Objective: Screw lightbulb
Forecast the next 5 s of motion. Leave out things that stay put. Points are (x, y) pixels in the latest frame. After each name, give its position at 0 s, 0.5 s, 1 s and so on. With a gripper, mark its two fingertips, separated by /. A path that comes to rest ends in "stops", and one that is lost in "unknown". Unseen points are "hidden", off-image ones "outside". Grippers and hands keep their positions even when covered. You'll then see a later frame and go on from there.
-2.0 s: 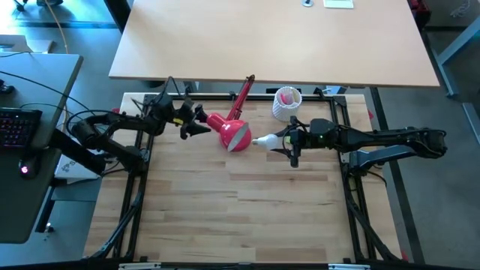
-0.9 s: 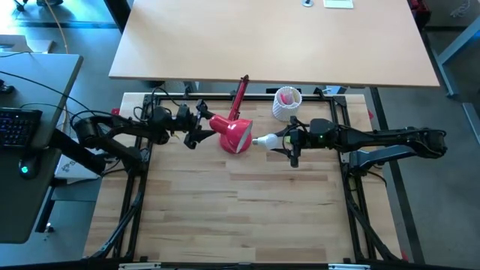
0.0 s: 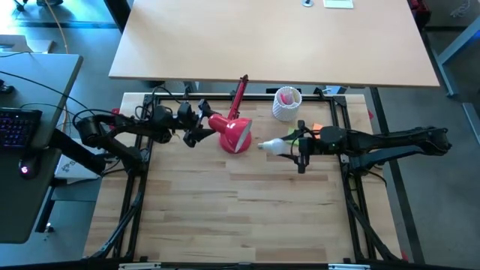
white light bulb: (274, 146) (273, 146) (273, 146) (270, 146) (254, 140) (246, 134) stops
robot's left gripper: (222, 115)/(217, 130) (223, 114)/(215, 130) (230, 117)/(223, 131) (228, 118)/(221, 130) (226, 118)/(218, 127) (228, 119)/(221, 129) (230, 120)/(223, 130) (233, 119)/(227, 129) (233, 124)/(226, 135) stops
robot's right gripper: (277, 153)/(277, 141) (276, 152)/(277, 140) (276, 152)/(277, 140) (274, 153)/(274, 139) (257, 146)/(260, 134) (246, 138)/(249, 125) (243, 134)/(245, 122) (246, 133)/(247, 121) (244, 139)/(246, 127) (243, 138)/(244, 133) (243, 135)/(245, 132)

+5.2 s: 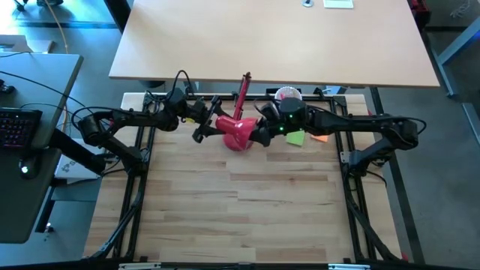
red desk lamp: (238, 122) (239, 120) (239, 119) (240, 119) (240, 119) (240, 117) (240, 116) (238, 115) stops
white light bulb: (245, 130) (246, 126) (247, 123) (248, 123) (248, 124) (248, 122) (248, 121) (247, 118) stops
robot's left gripper: (234, 123)/(227, 135) (234, 117)/(229, 128) (235, 116)/(230, 126) (235, 115)/(231, 124) (236, 118)/(231, 129) (237, 119)/(233, 132) (235, 115)/(231, 127) (233, 111)/(229, 122) (232, 107)/(228, 118) stops
robot's right gripper: (242, 134)/(245, 128) (244, 129)/(247, 121) (246, 128)/(248, 116) (249, 127)/(251, 112) (247, 131)/(249, 116) (243, 128)/(247, 122) (245, 128)/(247, 122) (250, 130)/(251, 119) (262, 128)/(262, 115) (272, 141)/(274, 127) (259, 131)/(260, 117)

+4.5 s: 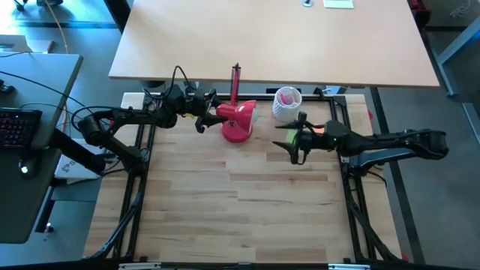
robot's right gripper: (272, 141)/(274, 127) (259, 131)/(260, 117) (251, 124)/(251, 111) (250, 122)/(250, 112) (248, 121)/(250, 111) (250, 114)/(252, 110) (252, 118)/(253, 105) (257, 119)/(258, 101) (255, 129)/(254, 115) (250, 123)/(251, 113) (250, 117)/(251, 108)

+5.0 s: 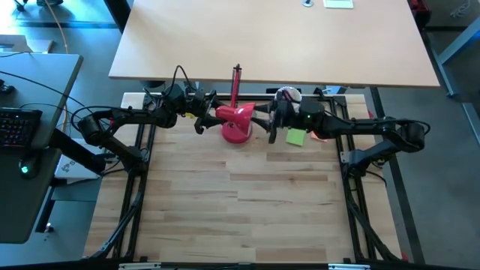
robot's right gripper: (250, 117)/(251, 108) (252, 118)/(253, 108) (265, 118)/(267, 103) (254, 126)/(253, 117) (249, 126)/(250, 116) (251, 112)/(253, 107) (257, 113)/(258, 103) (256, 129)/(256, 117) (255, 128)/(254, 117) (246, 129)/(247, 117) (246, 122)/(248, 112)

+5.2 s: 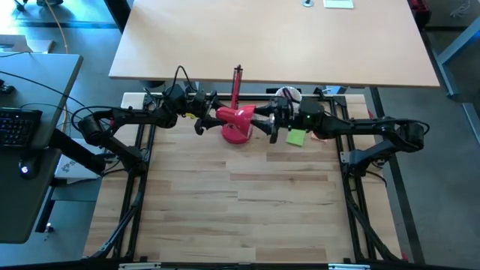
red desk lamp: (236, 115) (236, 115) (236, 115) (236, 114) (236, 114) (236, 114) (236, 115) (236, 115) (236, 115) (237, 120) (241, 131)
white light bulb: (244, 119) (244, 119) (244, 119) (243, 119) (243, 118) (243, 118) (243, 119) (243, 119) (243, 119) (243, 124) (243, 137)
robot's left gripper: (232, 112)/(228, 123) (232, 113)/(228, 123) (232, 113)/(228, 123) (232, 113)/(228, 123) (232, 112)/(228, 123) (232, 112)/(228, 123) (232, 113)/(228, 123) (232, 113)/(228, 123) (232, 113)/(228, 123) (232, 116)/(226, 126) (232, 130)/(222, 139)
robot's right gripper: (249, 120)/(250, 110) (261, 129)/(260, 117) (256, 127)/(256, 115) (251, 127)/(251, 115) (247, 124)/(249, 109) (247, 119)/(250, 108) (251, 122)/(252, 108) (251, 126)/(250, 117) (246, 126)/(249, 112) (261, 121)/(264, 107) (281, 142)/(281, 127)

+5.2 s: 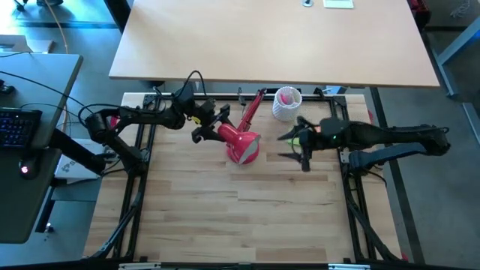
robot's left gripper: (236, 131)/(226, 140) (241, 133)/(233, 142) (241, 133)/(233, 142) (241, 133)/(233, 142) (241, 132)/(234, 141) (242, 131)/(234, 141) stops
robot's right gripper: (279, 154)/(278, 140) (266, 159)/(269, 148) (262, 153)/(264, 145) (259, 152)/(261, 141) (254, 153)/(257, 140) (254, 152)/(257, 137) (256, 151)/(258, 141) (264, 156)/(271, 139) (266, 169)/(267, 153) (263, 154)/(266, 142) (259, 147)/(262, 136)

